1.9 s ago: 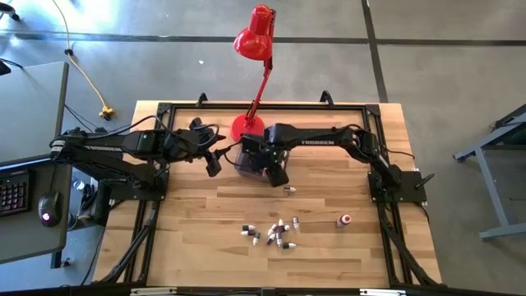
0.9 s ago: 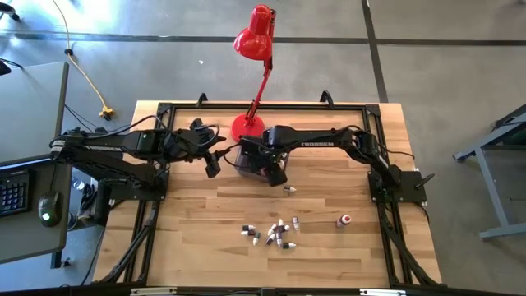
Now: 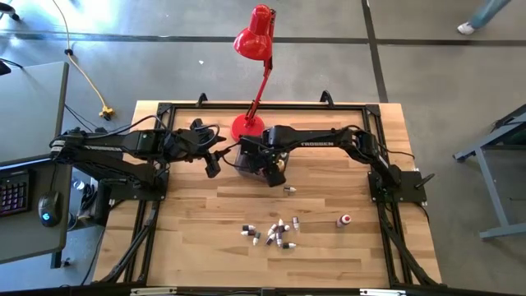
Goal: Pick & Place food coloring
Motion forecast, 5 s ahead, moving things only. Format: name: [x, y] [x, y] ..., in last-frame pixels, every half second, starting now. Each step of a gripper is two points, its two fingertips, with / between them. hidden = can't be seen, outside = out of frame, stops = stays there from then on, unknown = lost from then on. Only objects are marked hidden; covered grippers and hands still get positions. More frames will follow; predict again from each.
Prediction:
robot's left gripper: [227, 138]/[231, 148] [227, 138]/[231, 148] [227, 138]/[231, 148] [235, 133]/[239, 143] [243, 152]/[242, 164] [241, 153]/[241, 164] [241, 147]/[242, 158] stops
robot's right gripper: [266, 172]/[264, 166] [267, 174]/[264, 165] [264, 169]/[261, 161] [279, 173]/[277, 163] [315, 190]/[315, 179] [346, 217]/[347, 207] [356, 227]/[356, 217] [350, 223]/[350, 212] [348, 226]/[349, 216] [344, 224]/[345, 214] [343, 221]/[344, 215]

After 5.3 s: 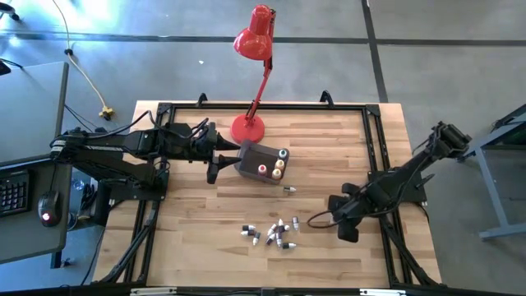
pink-capped food coloring bottle: [336, 217] [297, 200] [288, 184] [280, 169] [272, 154] [272, 153] hidden hidden [272, 153] stops
robot's left gripper: [241, 148]/[242, 158] [241, 148]/[242, 158] [241, 148]/[242, 158] [239, 149]/[241, 160] [238, 149]/[240, 160] [238, 149]/[240, 160] [237, 150]/[238, 161] [234, 156]/[237, 166] [251, 157]/[251, 158] [256, 163]/[256, 163] [261, 168]/[261, 168]
robot's right gripper: [337, 221]/[338, 216] [301, 202]/[300, 195] [279, 153]/[279, 146] [274, 154]/[273, 149] [275, 152]/[275, 147] [274, 153]/[273, 143] [275, 151]/[273, 140] [288, 183]/[285, 174] [306, 170]/[305, 162] [313, 169]/[311, 161] [313, 170]/[311, 161]

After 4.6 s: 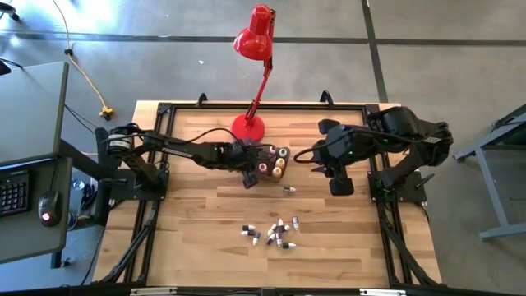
robot's left gripper: [257, 164]/[257, 165] [262, 168]/[262, 168] [260, 169]/[260, 169] [261, 170]/[261, 170] [261, 173]/[261, 173] [265, 173]/[265, 173] [265, 172]/[265, 172] [262, 167]/[262, 167] [252, 166]/[252, 166] [245, 199]/[244, 204] [244, 219]/[244, 226]
robot's right gripper: [313, 170]/[311, 161] [313, 170]/[311, 161] [313, 170]/[311, 161] [313, 170]/[311, 161] [312, 168]/[311, 160] [312, 168]/[311, 160] [312, 168]/[311, 160] [312, 169]/[310, 160] [300, 191]/[298, 184] [298, 203]/[297, 197] [299, 203]/[299, 197]

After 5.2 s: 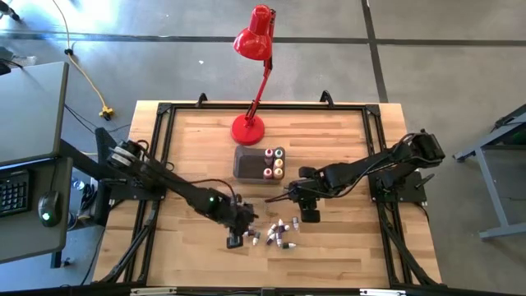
small dark dropper bottle: [248, 228] hidden hidden hidden hidden hidden hidden [252, 170] stops
robot's left gripper: [246, 223]/[246, 231] [244, 220]/[245, 227] [248, 216]/[248, 218] [245, 185]/[245, 188] [241, 159]/[242, 162] [244, 161]/[246, 168] [233, 186]/[235, 195] [251, 221]/[251, 230] [248, 221]/[248, 231] [246, 227]/[245, 236] [246, 229]/[246, 234]
robot's right gripper: [298, 203]/[298, 197] [297, 204]/[297, 197] [297, 203]/[297, 197] [297, 204]/[297, 197] [297, 204]/[297, 197] [297, 203]/[297, 197] [297, 203]/[297, 197] [289, 197]/[288, 191] stops

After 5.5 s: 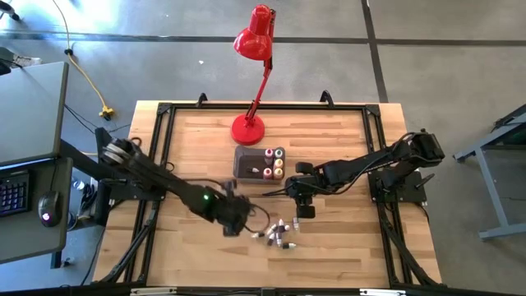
robot's left gripper: [244, 206]/[244, 207] [239, 167]/[239, 167] [246, 158]/[247, 161] [247, 153]/[248, 158] [252, 145]/[253, 151] [252, 145]/[253, 150] [242, 145]/[244, 150] [236, 144]/[238, 150] [223, 176]/[224, 182] [217, 181]/[219, 186] [242, 214]/[243, 219]
robot's right gripper: [293, 198]/[293, 191] [293, 198]/[293, 191] [292, 195]/[292, 189] [292, 198]/[292, 188] [293, 190]/[294, 182] [291, 194]/[291, 192] [286, 202]/[286, 200] [263, 157]/[263, 154] [254, 152]/[254, 149] [252, 153]/[253, 145] [273, 160]/[273, 151]

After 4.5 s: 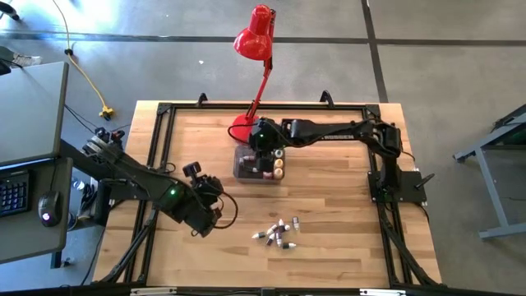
robot's left gripper: [216, 181]/[219, 186] [241, 210]/[242, 216] [254, 235]/[254, 240] [257, 236]/[256, 241] [256, 236]/[256, 241] [256, 233]/[256, 237] [252, 217]/[252, 219] [235, 163]/[236, 166] [244, 163]/[245, 166] [245, 159]/[246, 166] [252, 147]/[254, 156]
robot's right gripper: [252, 153]/[253, 146] [272, 160]/[271, 151] [285, 176]/[284, 168] [281, 182]/[280, 174] [280, 183]/[280, 174] [280, 182]/[279, 174] [282, 183]/[281, 175] [285, 184]/[284, 175] [289, 203]/[287, 195] [301, 226]/[297, 219] [299, 234]/[292, 224]

